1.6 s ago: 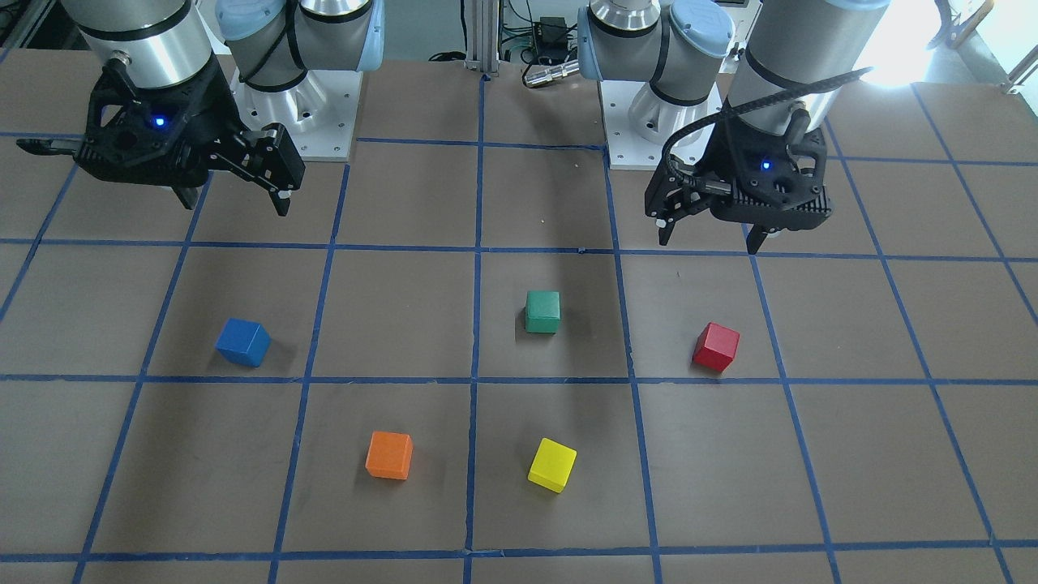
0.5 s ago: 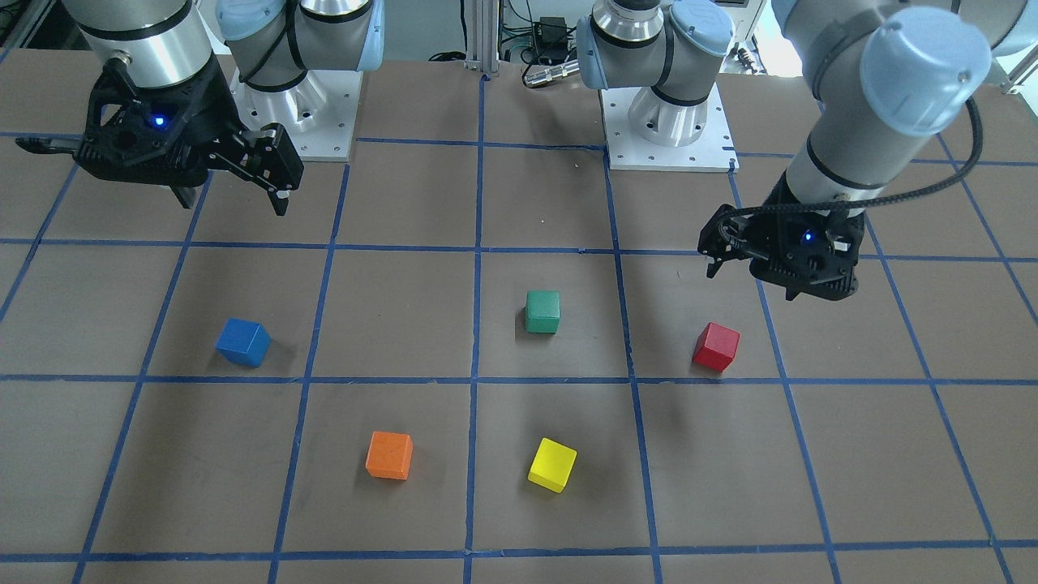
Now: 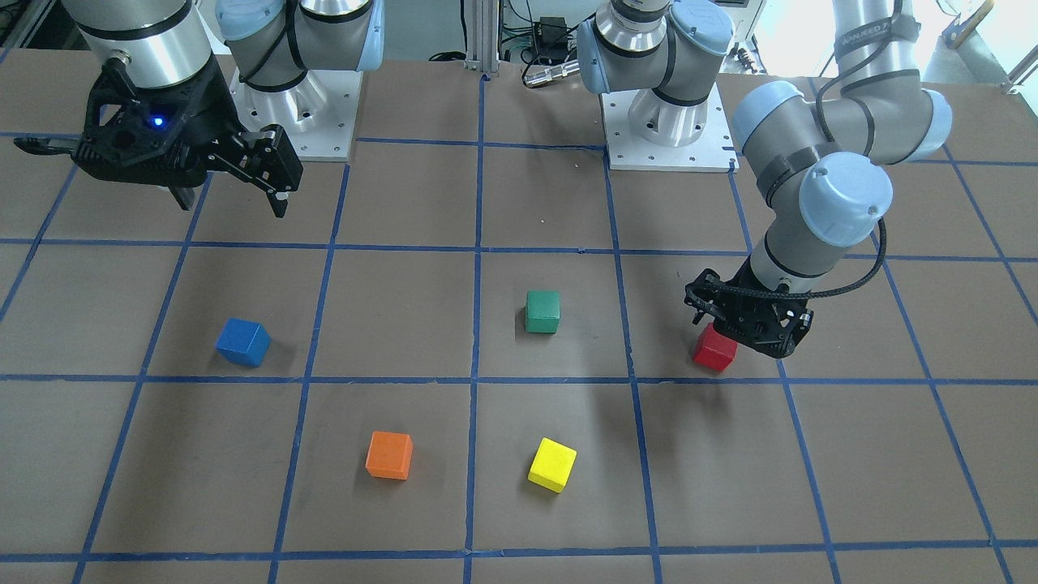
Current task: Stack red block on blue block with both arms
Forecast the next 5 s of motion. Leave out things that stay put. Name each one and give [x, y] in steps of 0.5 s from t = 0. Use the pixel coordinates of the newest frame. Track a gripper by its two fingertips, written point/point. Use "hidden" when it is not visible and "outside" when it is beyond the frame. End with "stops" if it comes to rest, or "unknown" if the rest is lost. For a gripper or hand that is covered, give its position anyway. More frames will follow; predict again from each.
red block: [715, 347] [715, 348] [714, 349] [714, 350] [610, 347] [506, 343] [428, 340] stops
robot's left gripper: [757, 344]/[699, 320] [743, 355]/[690, 333] [741, 357]/[707, 346] [733, 353]/[698, 347] [595, 335]/[555, 333] [477, 334]/[440, 336] [447, 339]/[413, 342] [456, 340]/[417, 342] [510, 332]/[447, 331] [628, 294]/[556, 288] [707, 242]/[635, 231]
robot's right gripper: [279, 211]/[195, 204] [279, 212]/[194, 205] [279, 212]/[194, 205] [278, 211]/[193, 204] [278, 212]/[194, 205] [278, 212]/[194, 205] [279, 212]/[194, 205] [280, 212]/[195, 205] [291, 213]/[208, 207] [350, 241]/[278, 236] [374, 282]/[313, 276]

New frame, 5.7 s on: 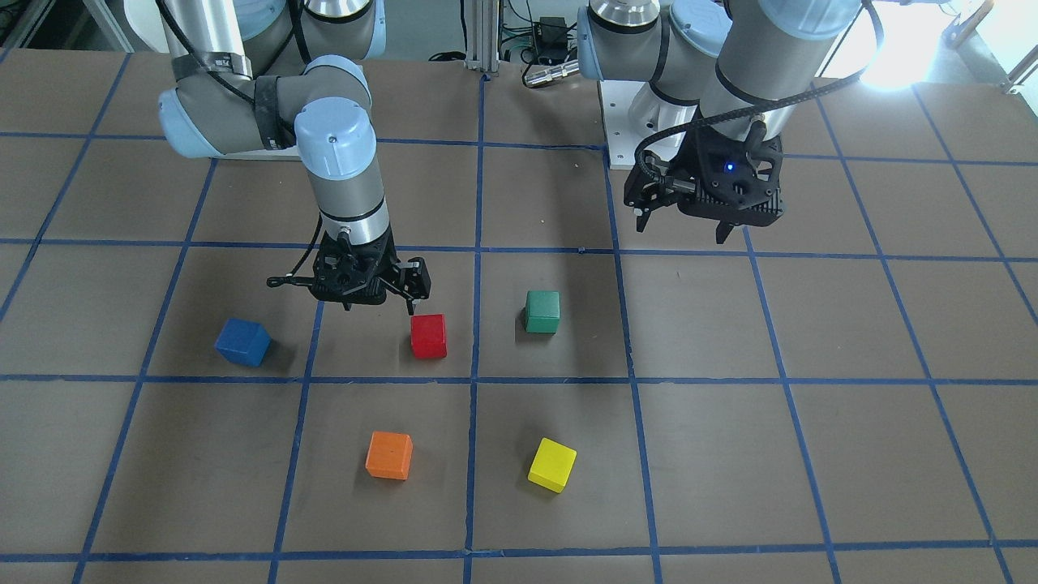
red block: [428, 337] [428, 337] [428, 337] [424, 336] [417, 334] [392, 332] [335, 330] [278, 329] [237, 327] [228, 325] [222, 325]
robot's right gripper: [408, 309]/[351, 305] [443, 317]/[387, 313] [456, 327]/[400, 322] [453, 335]/[403, 330] [439, 340]/[406, 337] [419, 325]/[383, 322] [358, 319]/[319, 315] [292, 324]/[252, 321] [254, 327]/[215, 324] [235, 325]/[198, 319] [233, 326]/[199, 318]

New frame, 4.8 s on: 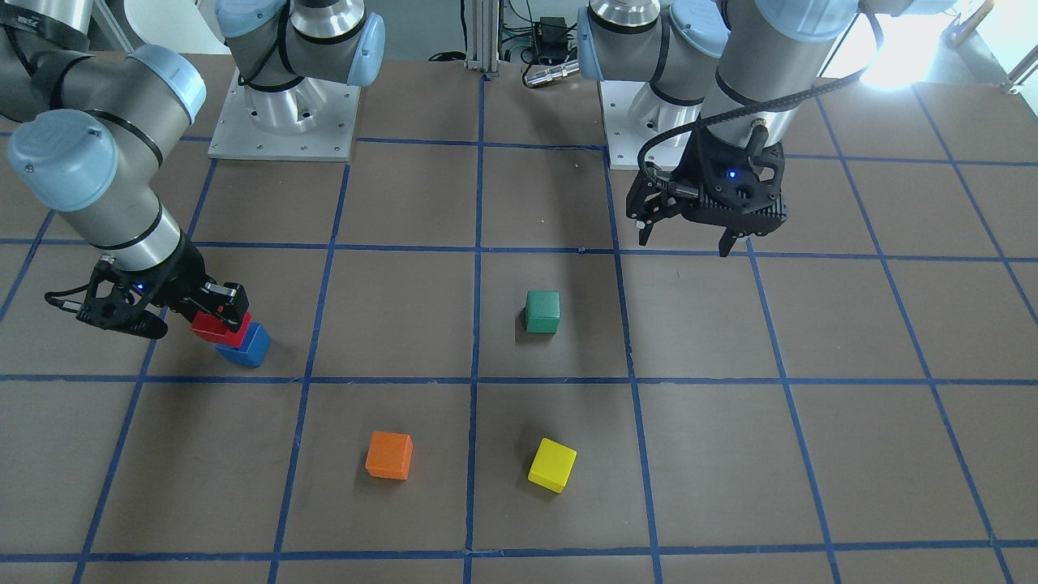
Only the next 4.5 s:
robot's left gripper: [718, 251]/[646, 242] [720, 256]/[647, 246] [722, 257]/[648, 248] [722, 258]/[648, 249] [722, 258]/[648, 249] [722, 258]/[648, 249] [729, 263]/[652, 253] [732, 247]/[650, 235] [707, 250]/[627, 240] [703, 250]/[624, 241]
robot's right gripper: [235, 326]/[200, 318] [234, 328]/[201, 319] [234, 331]/[201, 322] [238, 331]/[205, 323] [240, 331]/[203, 322] [228, 338]/[167, 324] [242, 299]/[166, 291] [279, 235]/[197, 229] [268, 232]/[185, 224] [265, 232]/[184, 223]

